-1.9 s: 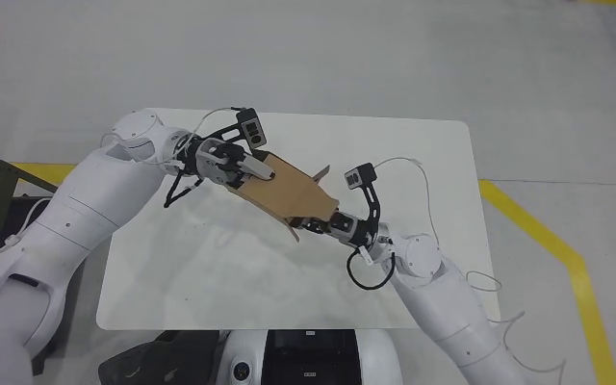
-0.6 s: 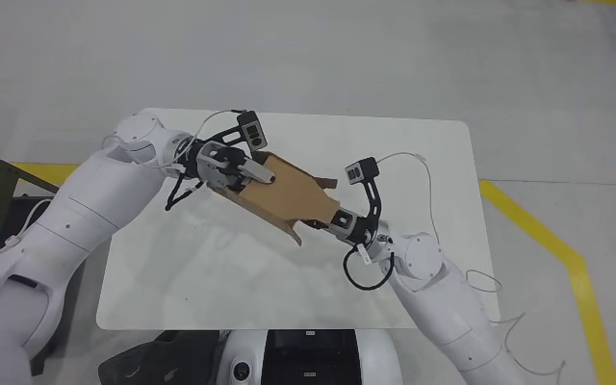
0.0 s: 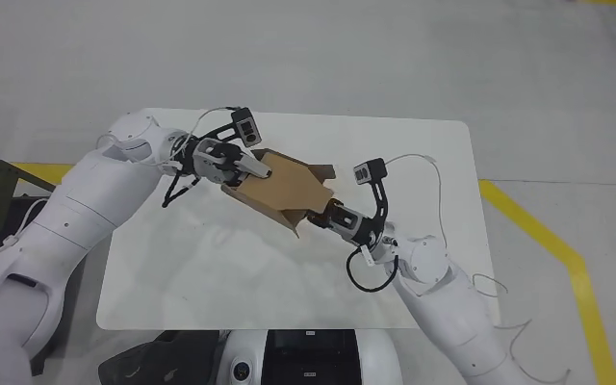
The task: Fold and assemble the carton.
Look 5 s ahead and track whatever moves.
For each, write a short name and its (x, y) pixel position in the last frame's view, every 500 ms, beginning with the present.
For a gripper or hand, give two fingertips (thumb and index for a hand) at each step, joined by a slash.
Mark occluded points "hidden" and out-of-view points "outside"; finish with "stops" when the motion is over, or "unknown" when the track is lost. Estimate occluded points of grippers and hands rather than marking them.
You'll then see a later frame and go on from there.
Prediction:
brown cardboard carton: (277, 189) (275, 191) (273, 191) (270, 189) (267, 181) (268, 180) (268, 179) (273, 189) (273, 192) (271, 194) (271, 201)
robot's left gripper: (272, 176)/(272, 176) (272, 180)/(272, 179) (272, 179)/(272, 178) (271, 176)/(270, 175) (264, 167)/(264, 166) (267, 168)/(267, 168) (268, 169)/(267, 169) (273, 178)/(273, 177) (277, 185)/(277, 184) (270, 178)/(269, 178) (273, 191)/(273, 190)
robot's right gripper: (293, 194)/(292, 195) (289, 198)/(289, 199) (289, 201)/(289, 202) (290, 198)/(291, 202) (329, 208)/(311, 211) (337, 260)/(287, 239) (346, 249)/(291, 227) (343, 248)/(288, 227) (336, 236)/(285, 222) (396, 218)/(331, 199) (402, 185)/(343, 175)

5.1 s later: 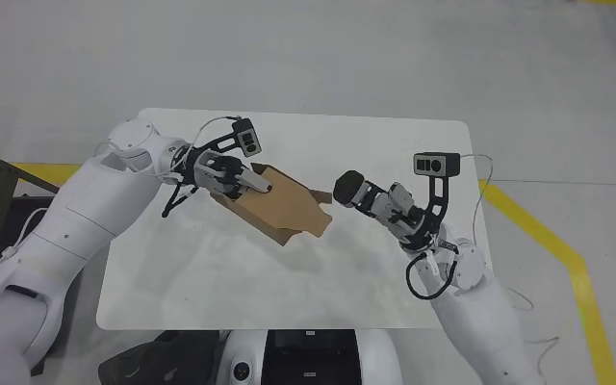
brown cardboard carton: (271, 203) (269, 199) (267, 194) stops
robot's right gripper: (398, 190)/(338, 178) (366, 224)/(306, 207) (371, 221)/(311, 202) (406, 231)/(331, 203) (356, 214)/(306, 207) (356, 211)/(307, 203) (343, 202)/(305, 199) (321, 208)/(289, 207) (315, 208)/(283, 208) (316, 215)/(285, 214) (306, 207)/(285, 212)

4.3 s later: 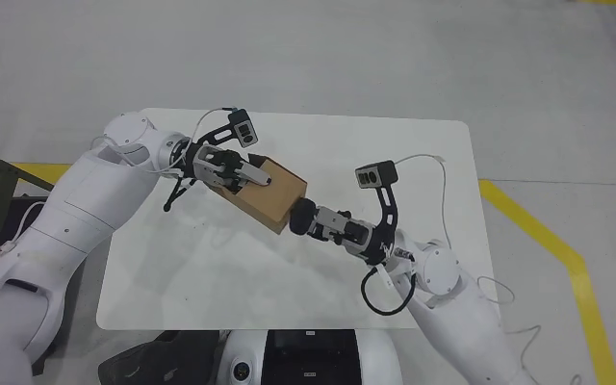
brown cardboard carton: (262, 193) (262, 194) (263, 195) (263, 195) (261, 193) (261, 194) (261, 195) (260, 195) (258, 192) (259, 187) (265, 181)
robot's right gripper: (321, 213)/(287, 210) (310, 210)/(284, 213) (306, 209)/(288, 214) (312, 215)/(292, 216) (354, 210)/(319, 206) (321, 214)/(294, 212) (316, 218)/(284, 213) (314, 214)/(280, 210) (312, 215)/(277, 209) (337, 215)/(300, 208) (357, 209)/(324, 205)

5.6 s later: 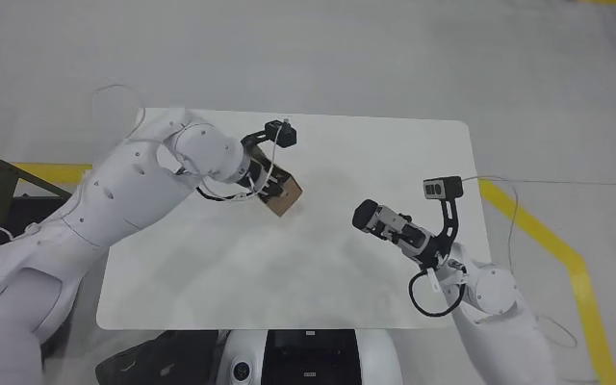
brown cardboard carton: (273, 182) (279, 190) (285, 198) stops
robot's left gripper: (286, 195)/(287, 195) (290, 204)/(291, 205) (292, 205)/(302, 214) (287, 181)/(320, 220) (282, 178)/(300, 233) (285, 170)/(286, 237) (295, 165)/(288, 234) (294, 162)/(285, 230) (301, 160)/(276, 221) (306, 164)/(284, 208) (297, 191)/(297, 191)
robot's right gripper: (382, 212)/(354, 207) (396, 207)/(365, 206) (399, 207)/(368, 205) (399, 208)/(367, 206) (408, 209)/(370, 206) (413, 209)/(370, 205) stops

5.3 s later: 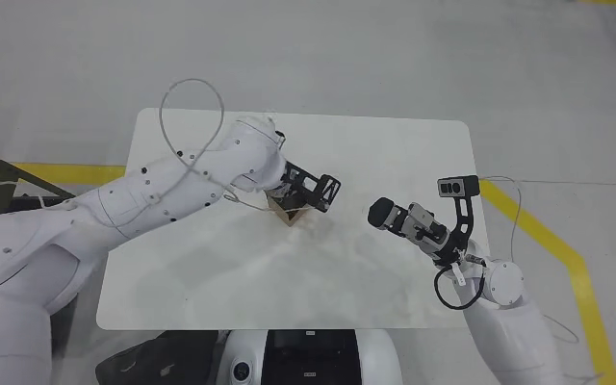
robot's left gripper: (295, 190)/(294, 191) (293, 192)/(293, 193) (298, 194)/(298, 195) (299, 191)/(299, 192) (297, 191)/(296, 192) (295, 189)/(295, 190) (299, 190)/(299, 190) (299, 192)/(299, 193) (301, 194)/(300, 194) (315, 172)/(294, 215) (316, 170)/(294, 218)
robot's right gripper: (415, 208)/(370, 205) (415, 208)/(370, 205) (415, 208)/(370, 205) (415, 208)/(370, 205) (413, 207)/(369, 205) (401, 203)/(366, 205) stops

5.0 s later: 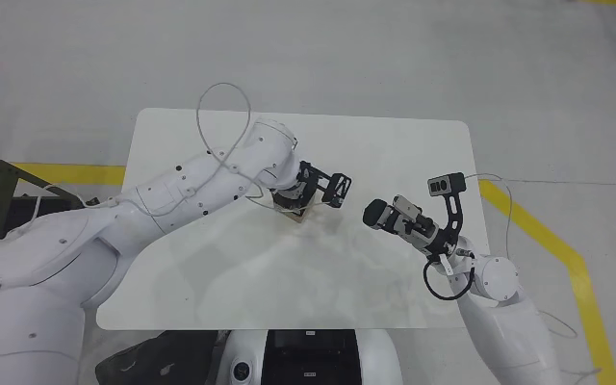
robot's left gripper: (316, 170)/(294, 218) (302, 193)/(298, 202) (294, 201)/(294, 202) (302, 200)/(301, 201) (298, 195)/(298, 196) (298, 198)/(298, 199) (299, 197)/(299, 198) (300, 197)/(300, 198) (300, 199)/(300, 200) (301, 193)/(301, 194) (297, 194)/(297, 195)

